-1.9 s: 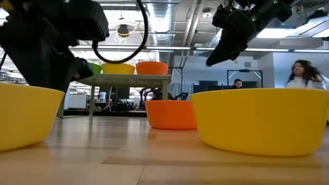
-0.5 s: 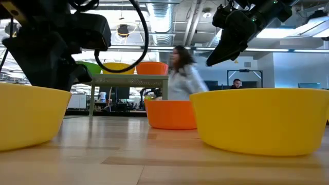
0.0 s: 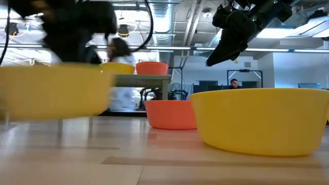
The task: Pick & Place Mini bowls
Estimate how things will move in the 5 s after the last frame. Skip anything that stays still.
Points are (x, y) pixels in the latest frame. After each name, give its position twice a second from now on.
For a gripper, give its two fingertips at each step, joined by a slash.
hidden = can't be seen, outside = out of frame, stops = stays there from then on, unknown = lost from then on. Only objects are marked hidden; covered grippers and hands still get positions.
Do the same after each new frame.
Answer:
yellow mini bowl: (53, 92) (133, 16) (118, 44) (116, 64) stops
robot's left gripper: (89, 84)/(89, 84) (123, 18)/(123, 18) (107, 42)/(107, 42) (104, 60)/(104, 60) (104, 60)/(106, 59) (106, 59)/(106, 59) (104, 61)/(104, 61) (111, 55)/(114, 54) (129, 28)/(130, 25) (129, 19)/(129, 16) (129, 19)/(129, 16)
robot's right gripper: (208, 62)/(207, 64) (207, 62)/(207, 64) (207, 62)/(207, 64) (207, 62)/(207, 64) (207, 62)/(207, 64) (207, 62)/(207, 64) (207, 62)/(207, 64) (207, 62)/(207, 64) (205, 59)/(205, 62) (203, 92)/(205, 92) (211, 116)/(213, 114)

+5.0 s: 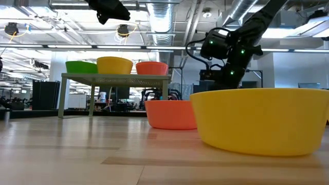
green mini bowl: hidden hidden (168, 69) (164, 69) (155, 62) (133, 30) (106, 23) (83, 47) (82, 59) (83, 66) (83, 66)
robot's left gripper: (129, 19)/(129, 16) (136, 6)/(134, 1) (159, 44)/(155, 39) (155, 50)/(152, 48) (151, 53)/(150, 53) (136, 27)/(135, 27) (106, 8)/(106, 8) (93, 42)/(93, 42) (94, 53)/(95, 53) (102, 50)/(104, 51) (120, 17)/(121, 16)
robot's right gripper: (211, 116)/(213, 114) (205, 96)/(206, 96) (178, 54)/(178, 55) (167, 53)/(167, 53) (165, 51)/(165, 53) (196, 40)/(195, 42) (214, 63)/(213, 63) (212, 63)/(212, 64) (212, 63)/(212, 64) (212, 64)/(212, 64) (206, 60)/(205, 62)

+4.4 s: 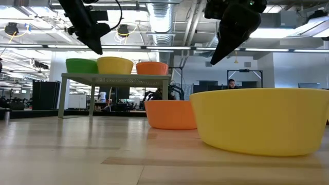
orange mini bowl: (174, 115) (173, 114) (173, 114) (172, 114) (174, 79) (174, 52) (167, 56) (160, 60) (155, 65) stops
robot's left gripper: (99, 53)/(101, 54) (118, 20)/(120, 19) (124, 18)/(125, 16) (127, 19)/(128, 17) (127, 19)/(128, 17) (127, 16)/(128, 14) (126, 11)/(127, 8) (126, 11)/(127, 9) (126, 11)/(127, 9) (126, 11)/(127, 8) (124, 5)/(124, 2)
robot's right gripper: (212, 64)/(212, 64) (207, 62)/(207, 63) (199, 69)/(192, 72) (199, 110)/(193, 109) (194, 91)/(194, 91) (171, 36)/(171, 36) (156, 35)/(156, 35) (154, 54)/(154, 54) (153, 52)/(154, 52) (181, 22)/(181, 24) (236, 29)/(235, 31)

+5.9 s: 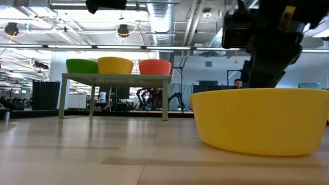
yellow mini bowl: (260, 121) (260, 121) (265, 113) (237, 83) (181, 59) (176, 65) (171, 67) (155, 62) (138, 29) (116, 51) (117, 61)
robot's left gripper: (126, 7)/(126, 3) (127, 6)/(127, 2) (127, 6)/(127, 2) outside (159, 18)/(157, 15) (165, 57)/(160, 54) (162, 55)/(162, 55) (154, 50)/(154, 50) (137, 7)/(137, 6) (122, 43)/(122, 43) (126, 52)/(127, 52)
robot's right gripper: (250, 97)/(248, 101) (248, 96)/(246, 100) (256, 117)/(255, 120) (225, 96)/(225, 97) (181, 77)/(181, 77) (180, 77)/(180, 78) (173, 68)/(173, 69) (188, 26)/(188, 29) (222, 51)/(222, 53) stops

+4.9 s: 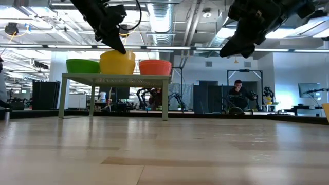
green mini bowl: hidden hidden hidden hidden hidden hidden hidden (193, 72) (174, 77) (137, 63) (109, 28)
robot's left gripper: (124, 53)/(125, 53) (128, 38)/(130, 37) (131, 18)/(131, 15) (132, 15)/(132, 11) (133, 13)/(133, 10) (139, 2)/outside (161, 29)/(152, 27) (175, 64)/(166, 68) (168, 64)/(167, 64) (123, 63)/(122, 63) (110, 11)/(110, 11)
robot's right gripper: (221, 53)/(220, 55) (217, 52)/(217, 54) (244, 40)/(241, 48) (324, 42)/(299, 63) outside outside (215, 86)/(215, 87) (202, 85)/(202, 86) (190, 80)/(192, 83) (190, 80)/(190, 83) (202, 59)/(201, 60)

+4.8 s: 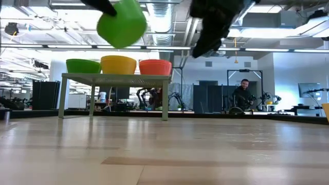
green mini bowl: (122, 24) (90, 34) (83, 52) (81, 60) (81, 62) stops
yellow mini bowl: (328, 115) (328, 115) (328, 115) (328, 115) (328, 115) (328, 115) (328, 115) (328, 115) (328, 115) (326, 117) (255, 90)
robot's left gripper: (117, 17)/(117, 16) (92, 30)/(92, 30) (81, 49)/(81, 49) (85, 62)/(85, 62) (91, 55)/(91, 56) (117, 24)/(117, 24) (134, 6)/(133, 2) (140, 20)/(139, 18) (141, 18)/(141, 15) (143, 15)/(143, 12) outside
robot's right gripper: (194, 56)/(193, 58) (205, 73)/(205, 74) (203, 87)/(203, 89) (204, 86)/(203, 88) (204, 86)/(203, 88) (223, 61)/(222, 64) (312, 75)/(312, 78) outside outside outside (266, 62)/(266, 62)

